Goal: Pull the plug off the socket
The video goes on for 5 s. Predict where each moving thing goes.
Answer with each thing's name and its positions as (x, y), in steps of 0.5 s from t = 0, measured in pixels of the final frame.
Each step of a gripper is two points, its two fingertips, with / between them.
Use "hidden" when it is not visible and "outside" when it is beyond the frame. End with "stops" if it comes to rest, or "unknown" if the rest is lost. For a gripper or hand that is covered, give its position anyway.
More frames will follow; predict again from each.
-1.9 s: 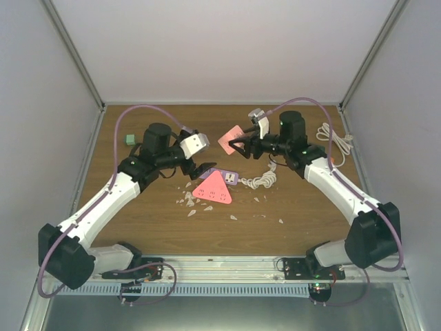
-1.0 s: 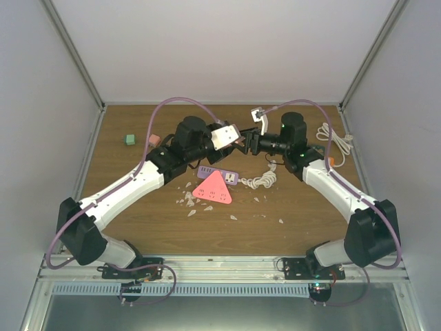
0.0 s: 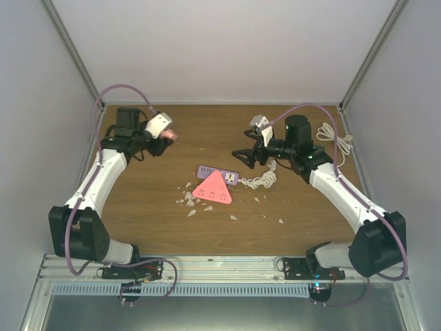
pink cube socket: (165, 139) (131, 154) (124, 163) (124, 164) (124, 164) (124, 164) hidden (124, 164) stops
robot's left gripper: (160, 130)/(172, 141) (122, 151)/(134, 157) (119, 161)/(131, 166) (116, 154)/(133, 162) (139, 130)/(157, 146) (171, 145)/(181, 159) (189, 171)/(195, 182) (192, 180)/(197, 186) (194, 185)/(199, 189) (204, 190)/(208, 194) (205, 192)/(207, 195)
robot's right gripper: (233, 153)/(245, 134) (237, 171)/(248, 150) (237, 174)/(247, 152) (238, 177)/(247, 156) (239, 181)/(247, 159) (233, 189)/(237, 166) (229, 190)/(232, 168) (227, 186)/(229, 172) (226, 188)/(226, 176) stops

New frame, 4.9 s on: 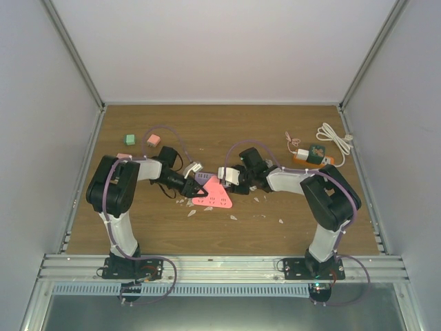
robot's left gripper: (204, 191)/(207, 195) (204, 192)/(207, 195) (204, 191)/(206, 195) (204, 191)/(207, 195) (205, 191)/(208, 195) (205, 191)/(207, 194) (204, 189)/(206, 193) (205, 190)/(207, 193) (203, 184)/(208, 192) (200, 178)/(206, 190) (203, 188)/(208, 195)

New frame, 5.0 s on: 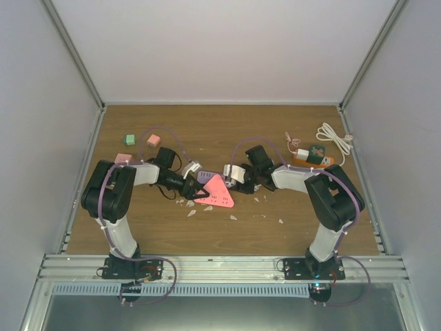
pink triangular socket adapter: (215, 192) (216, 192) (217, 193) (218, 195) (218, 196) (217, 197) (218, 197) (216, 195) (204, 178) (175, 153) (171, 138)
robot's left gripper: (204, 188)/(209, 195) (210, 189)/(212, 192) (212, 192)/(214, 194) (212, 194)/(213, 196) (211, 195)/(213, 197) (210, 195)/(212, 198) (211, 194)/(213, 195) (214, 198)/(214, 199) (199, 177)/(200, 179) (165, 153)/(168, 156) (160, 134)/(163, 135)
robot's right gripper: (231, 189)/(232, 176) (232, 188)/(233, 176) (233, 190)/(234, 178) (233, 191)/(233, 180) (232, 192)/(232, 181) (231, 192)/(231, 181) (232, 190)/(232, 179) (233, 185)/(234, 174) (233, 185)/(235, 174) (236, 188)/(239, 171) (236, 187)/(240, 168)

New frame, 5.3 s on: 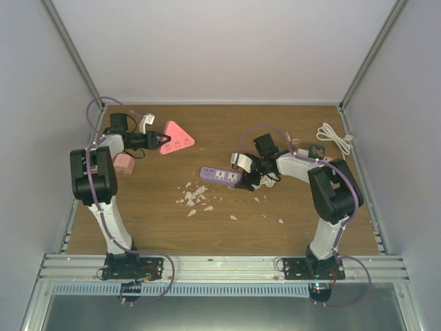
purple power strip: (220, 177) (220, 177) (220, 177) (220, 177) (225, 178) (250, 183) (279, 189) (291, 192) stops
robot's left gripper: (167, 138)/(170, 138) (169, 140)/(172, 140) (163, 142)/(175, 141) (154, 125)/(169, 130) (154, 134)/(169, 144) (157, 141)/(171, 151) stops
robot's right gripper: (236, 186)/(240, 166) (236, 186)/(240, 167) (237, 187)/(241, 168) (245, 187)/(247, 166) (257, 192)/(257, 181) (282, 202)/(283, 192) (315, 209)/(317, 200) (330, 204)/(334, 185) (334, 172)/(344, 153) (333, 170)/(342, 158) (328, 173)/(336, 162)

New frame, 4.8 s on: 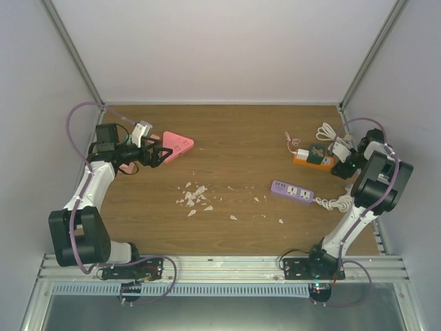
orange power strip: (314, 161) (299, 161) (271, 165) (271, 165) (268, 165) (256, 167) (234, 178) (223, 190) stops
dark green cube adapter: (316, 154) (301, 154) (273, 160) (272, 160) (269, 160) (256, 161) (234, 171) (222, 184) stops
white charger plug with cable: (302, 154) (287, 156) (259, 163) (259, 163) (255, 163) (243, 165) (220, 177) (209, 190) stops
robot's left gripper: (159, 142)/(172, 151) (159, 142)/(172, 152) (159, 142)/(172, 152) (159, 142)/(172, 152) (159, 142)/(172, 152) (159, 143)/(172, 152) (161, 145)/(173, 154) (177, 164)/(187, 183) (195, 180)/(199, 201) (204, 182)/(207, 200) (207, 184)/(209, 197)
robot's right gripper: (332, 173)/(340, 162) (311, 172)/(318, 161) (287, 172)/(292, 160) (293, 168)/(299, 155) (283, 172)/(287, 158) (267, 172)/(269, 160) (246, 182)/(246, 171) (236, 195)/(235, 181) (232, 192)/(230, 172) (222, 197)/(219, 176) (220, 197)/(218, 180)

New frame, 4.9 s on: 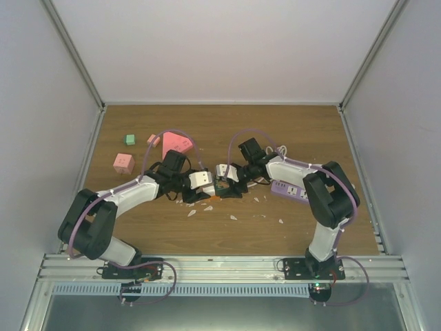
white charger plug with cable: (209, 190) (209, 190) (208, 190) (207, 190) (206, 190) (203, 191) (196, 190) (181, 183) (161, 165) (149, 153) hidden
robot's left gripper: (207, 183)/(210, 197) (207, 187)/(209, 197) (207, 187)/(208, 194) (205, 187)/(206, 194) (203, 188)/(204, 194) (200, 187)/(201, 194) (189, 188)/(191, 195) (178, 183)/(181, 189) (154, 163)/(158, 169) (147, 149)/(151, 155) (141, 154)/(144, 161)

